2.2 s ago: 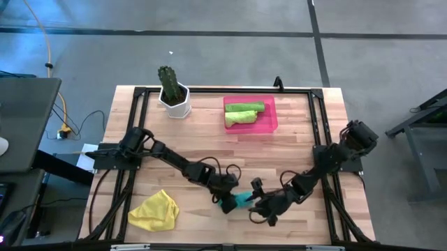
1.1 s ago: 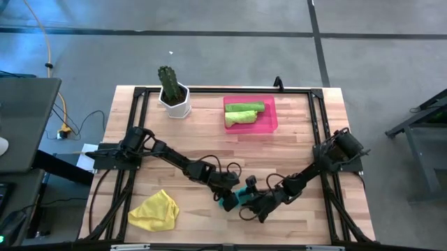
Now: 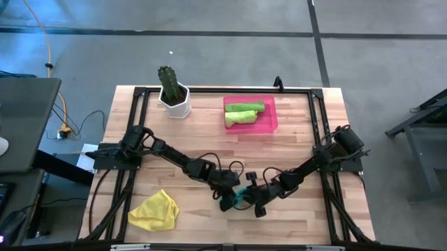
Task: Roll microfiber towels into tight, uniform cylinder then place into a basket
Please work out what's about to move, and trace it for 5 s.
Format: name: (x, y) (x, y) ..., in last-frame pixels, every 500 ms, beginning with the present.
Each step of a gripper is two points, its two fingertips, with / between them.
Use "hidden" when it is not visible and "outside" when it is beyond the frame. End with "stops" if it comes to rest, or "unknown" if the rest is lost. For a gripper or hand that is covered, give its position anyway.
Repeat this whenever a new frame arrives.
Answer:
blue rolled towel: (233, 197) (238, 168) (242, 138) (245, 121) (244, 122) (242, 123) (243, 126) (244, 129) stops
robot's left gripper: (237, 197)/(238, 202) (220, 178)/(221, 182) (216, 177)/(217, 182) (213, 183)/(214, 188) (212, 179)/(213, 184) (212, 179)/(213, 184) (212, 179)/(213, 184) (212, 179)/(213, 184) (200, 193)/(201, 198) (165, 215)/(167, 220) (162, 210)/(163, 214)
robot's right gripper: (244, 198)/(244, 198) (250, 192)/(250, 192) (248, 140)/(248, 139) (251, 116)/(251, 116) (245, 122)/(245, 122) (246, 126)/(246, 126) (246, 129)/(246, 128) (245, 129)/(247, 122) (242, 146)/(242, 138) (243, 183)/(241, 174) (241, 203)/(238, 193)

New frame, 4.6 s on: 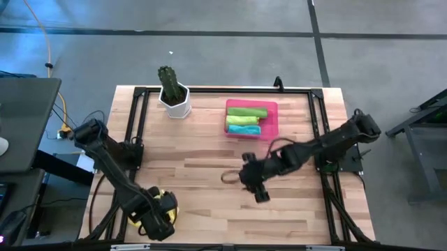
yellow microfiber towel: (155, 213) (155, 211) (171, 211) (194, 201) (211, 191) (214, 186) (214, 184) stops
robot's left gripper: (167, 214)/(168, 219) (163, 209)/(165, 213) (182, 204)/(183, 208) (211, 197)/(212, 201) (220, 183)/(221, 186) (223, 181)/(223, 185) (221, 186)/(221, 190) (210, 189)/(210, 193) (199, 197)/(200, 201) (183, 215)/(184, 220) (182, 215)/(183, 220)
robot's right gripper: (242, 189)/(240, 179) (240, 204)/(237, 194) (244, 210)/(240, 200) (244, 210)/(240, 200) (244, 210)/(240, 200) (244, 210)/(240, 200) (240, 213)/(236, 203) (233, 214)/(229, 204) (228, 196)/(226, 186) (225, 194)/(221, 187) (228, 190)/(222, 184)

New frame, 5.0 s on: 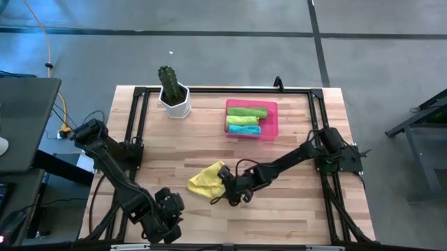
yellow microfiber towel: (212, 182) (210, 181) (209, 179) (209, 179) (210, 181) (211, 184) (211, 183) (211, 184) (211, 183) (215, 186) (219, 188)
robot's left gripper: (182, 215)/(183, 220) (183, 214)/(184, 218) (185, 211)/(186, 216) (185, 211)/(186, 215) (186, 208)/(187, 213) (186, 208)/(187, 213) (188, 206)/(189, 211) (189, 204)/(190, 209) (189, 204)/(190, 209) (200, 189)/(201, 194) (211, 171)/(215, 181)
robot's right gripper: (228, 190)/(222, 184) (225, 186)/(220, 181) (221, 184)/(220, 184) (218, 185)/(218, 184) (217, 186)/(217, 186) (221, 191)/(221, 187) (218, 187)/(218, 183) (219, 191)/(218, 187) (219, 188)/(219, 187) (220, 174)/(220, 174) (220, 175)/(220, 175)

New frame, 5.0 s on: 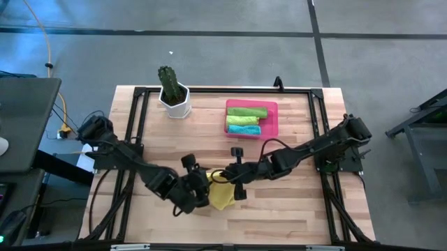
yellow microfiber towel: (219, 188) (221, 189) (223, 187) (225, 184) (224, 181) (220, 172) (214, 162) (217, 165) (221, 173) (223, 178) (221, 180)
robot's left gripper: (211, 171)/(215, 181) (209, 168)/(211, 175) (202, 185)/(204, 189) (202, 190)/(203, 194) (202, 191)/(202, 191) (196, 165)/(196, 165) (189, 155)/(189, 155) (189, 132)/(189, 132) (196, 180)/(196, 180) (195, 210)/(195, 210) (196, 214)/(196, 214)
robot's right gripper: (220, 175)/(220, 175) (223, 174)/(223, 174) (230, 165)/(230, 165) (230, 163)/(230, 163) (230, 163)/(230, 163) (237, 162)/(237, 162) (238, 149)/(238, 149) (239, 128)/(239, 128) (243, 171)/(243, 171) (245, 196)/(245, 196) (245, 200)/(245, 200)

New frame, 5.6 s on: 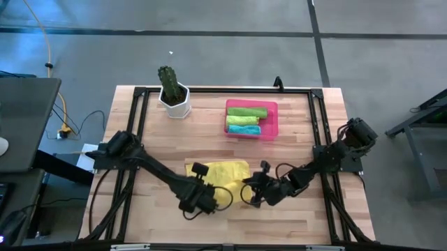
robot's left gripper: (197, 185)/(197, 185) (195, 179)/(195, 179) (193, 183)/(193, 183) (200, 176)/(200, 176) (194, 172)/(194, 172) (201, 162)/(201, 162) (201, 163)/(201, 163) (201, 164)/(201, 164) (201, 166)/(201, 166) (193, 163)/(193, 166) (189, 165)/(190, 170)
robot's right gripper: (242, 181)/(242, 181) (244, 172)/(244, 172) (244, 171)/(244, 171) (244, 166)/(244, 166) (244, 163)/(244, 163) (244, 158)/(244, 158) (245, 159)/(246, 157) (241, 167)/(243, 162) stops

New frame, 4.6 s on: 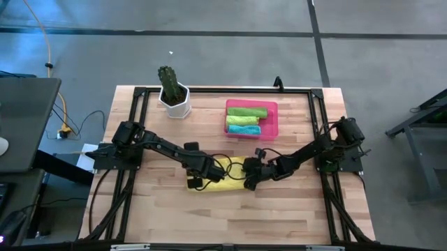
yellow microfiber towel: (219, 174) (219, 174) (219, 175) (218, 177) (218, 176) (218, 174) (218, 173) (229, 164) (234, 160) (234, 161) (230, 166)
robot's left gripper: (192, 162)/(192, 166) (193, 170)/(193, 174) (198, 182)/(198, 186) (201, 190)/(202, 195) (206, 200)/(206, 205) (200, 222)/(201, 228) stops
robot's right gripper: (241, 170)/(243, 165) (241, 170)/(243, 165) (242, 170)/(243, 166) (240, 169)/(242, 165) (228, 180)/(226, 175) (219, 180)/(217, 175) (219, 179)/(217, 174) (228, 161)/(231, 158) (232, 166)/(230, 162) (238, 169)/(236, 165) (227, 171)/(229, 167)

